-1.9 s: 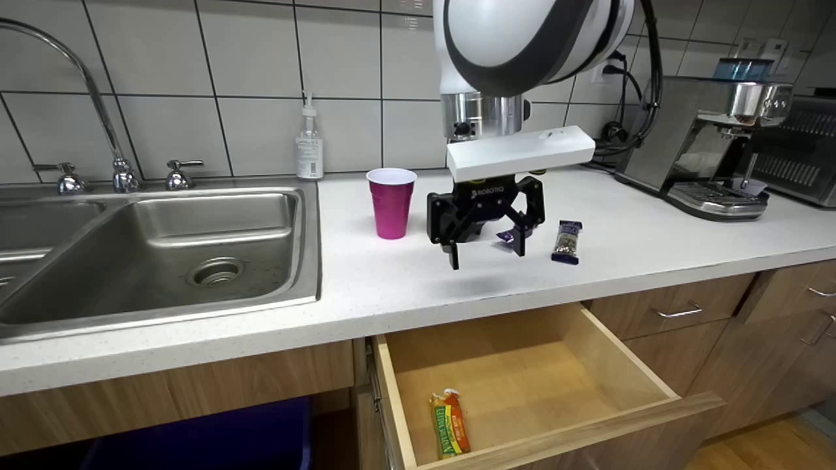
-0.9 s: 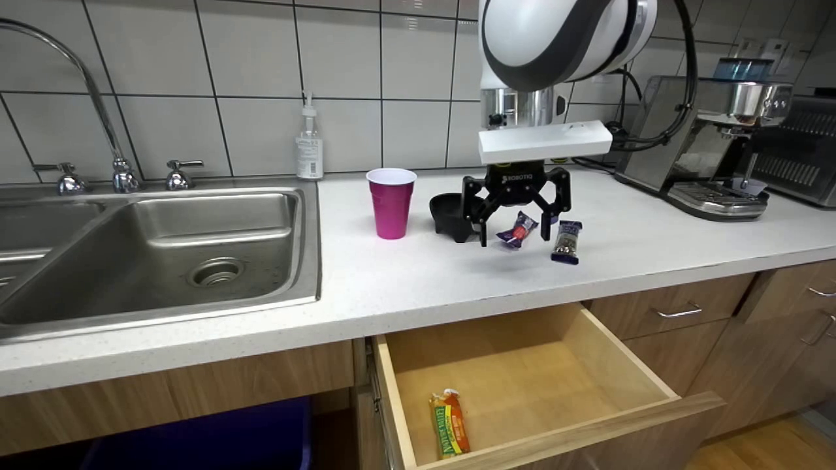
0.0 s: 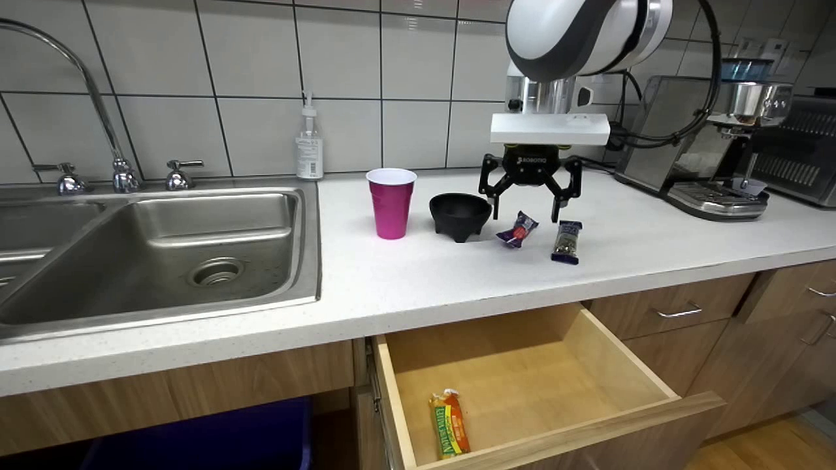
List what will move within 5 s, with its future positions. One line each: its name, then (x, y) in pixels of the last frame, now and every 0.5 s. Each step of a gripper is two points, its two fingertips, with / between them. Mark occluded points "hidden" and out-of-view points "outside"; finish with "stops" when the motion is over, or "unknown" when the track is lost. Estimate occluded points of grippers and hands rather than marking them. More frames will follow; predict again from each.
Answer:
gripper: (552, 221)/(498, 219) (553, 217)/(502, 209) (549, 215)/(502, 205) (540, 218)/(496, 207) (537, 224)/(496, 211) (537, 232)/(497, 218) (535, 237)/(499, 224) (522, 237)/(508, 231) (512, 229)/(505, 226) (516, 233)/(509, 230) (531, 238)/(523, 234)

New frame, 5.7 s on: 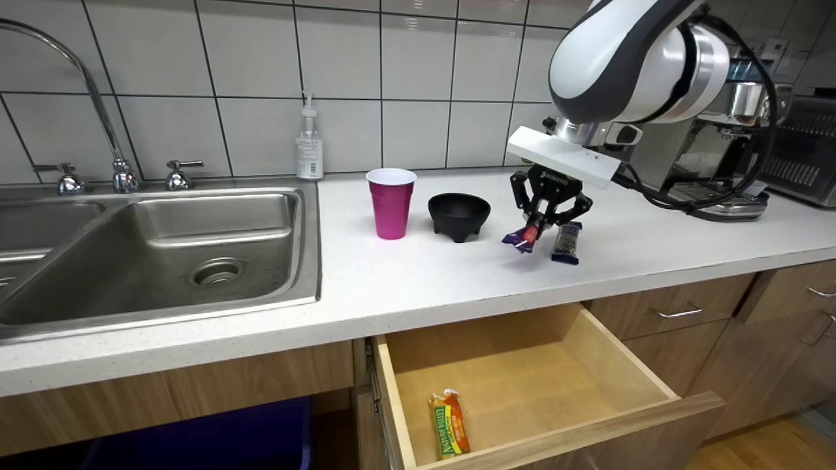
purple protein bar: (526, 234) (530, 271) (533, 308) (534, 343) (525, 367) (514, 383) (500, 413) (509, 411) stops
gripper: (536, 238)/(528, 234) (531, 264)/(521, 261) (536, 303)/(524, 299) (547, 343)/(534, 339) (538, 358)/(526, 352) (530, 374)/(518, 368) (530, 378)/(495, 360) (542, 360)/(477, 331) (553, 331)/(486, 302) (586, 298)/(518, 272) (597, 288)/(529, 263)

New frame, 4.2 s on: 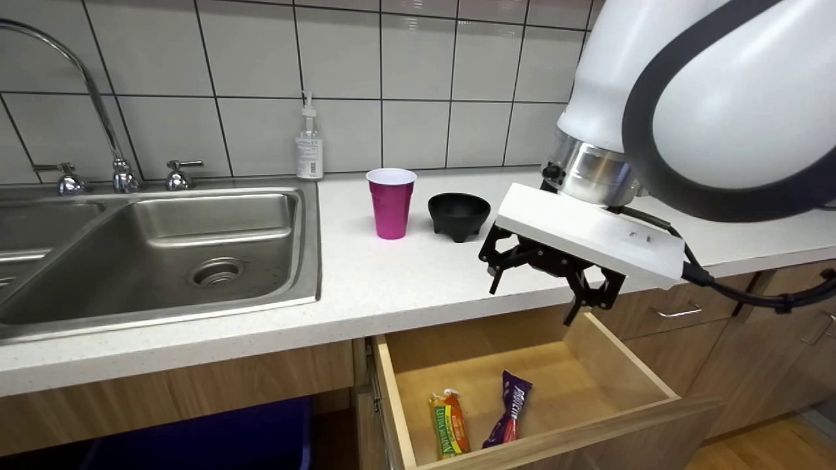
gripper: (563, 318)/(496, 291) (596, 287)/(529, 263) (598, 288)/(530, 264) (600, 288)/(532, 264) (619, 282)/(551, 261) (631, 270)/(564, 249) (628, 248)/(565, 228) (622, 235)/(564, 215) (614, 227)/(561, 208) (608, 226)/(558, 208) (602, 232)/(555, 215)

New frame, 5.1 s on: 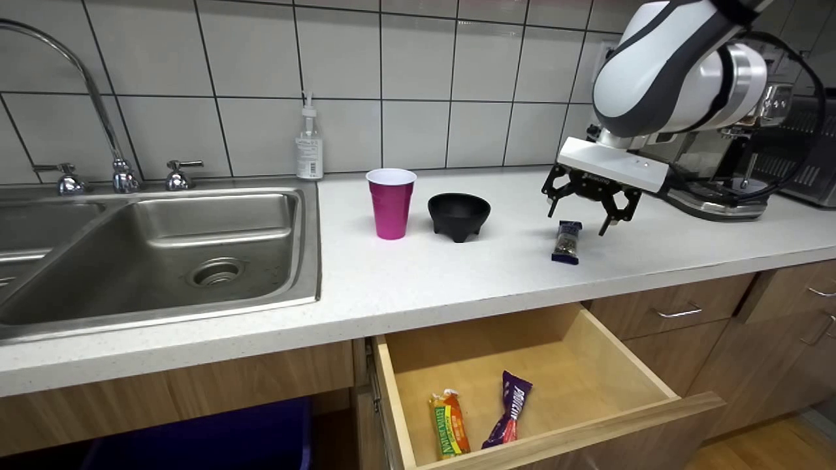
nut bar in dark blue and clear wrapper: (567, 242) (567, 242) (567, 242) (565, 241) (563, 239) (560, 235) (559, 235) (563, 244) (569, 264) (568, 285) (561, 304)
gripper: (600, 233)/(553, 217) (596, 238)/(549, 223) (594, 243)/(548, 229) (581, 246)/(551, 237) (572, 244)/(558, 240) (568, 239)/(554, 235) (567, 238)/(551, 233) (569, 247)/(553, 242) (577, 265)/(558, 260) (576, 287)/(557, 280) (570, 304)/(550, 295)

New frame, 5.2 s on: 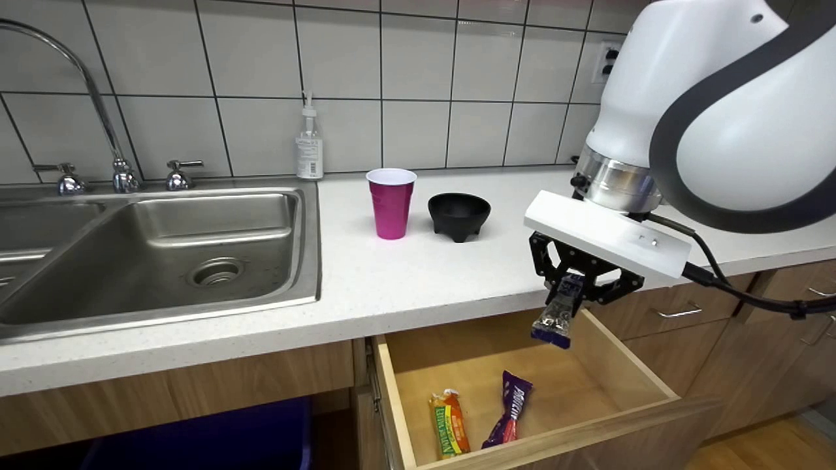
nut bar in dark blue and clear wrapper: (558, 311) (549, 324) (534, 334) (518, 344) (502, 366) (492, 378) stops
gripper: (571, 312)/(551, 302) (565, 325)/(545, 314) (557, 333)/(538, 320) (543, 342)/(526, 328) (531, 350)/(515, 335) (538, 354)/(500, 318) (537, 352)/(492, 311) (541, 353)/(487, 313) (571, 364)/(503, 328) (621, 381)/(535, 355) (698, 418)/(592, 403)

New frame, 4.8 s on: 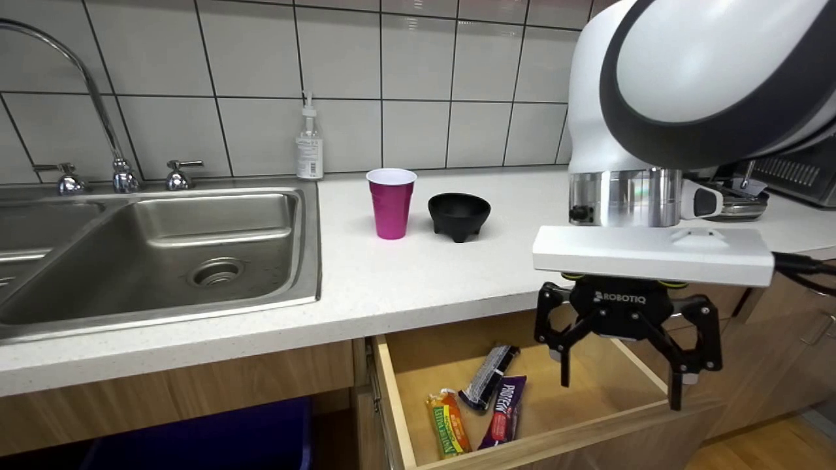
purple protein bar: (504, 414) (504, 414) (504, 414) (504, 413) (504, 412) (500, 403) (493, 386) (485, 369) (478, 353) (473, 342) hidden
nut bar in dark blue and clear wrapper: (489, 376) (489, 376) (489, 376) (489, 375) (489, 375) (485, 369) (478, 356) (469, 344) (459, 334) (452, 328) hidden
orange and green granola bar: (448, 424) (448, 424) (448, 424) (447, 424) (447, 423) (444, 414) (438, 396) (432, 379) (427, 363) (423, 352) hidden
wooden drawer: (529, 396) (529, 396) (529, 396) (528, 395) (528, 395) (523, 391) (513, 384) (504, 377) (495, 367) (486, 356) (479, 347)
gripper: (668, 402)/(569, 383) (732, 436)/(618, 429) (756, 464)/(641, 466) outside outside (671, 462)/(581, 464) (647, 439)/(564, 438) (624, 415)/(547, 412) (601, 387)/(532, 387) (583, 364)/(518, 366) (569, 348)/(508, 351)

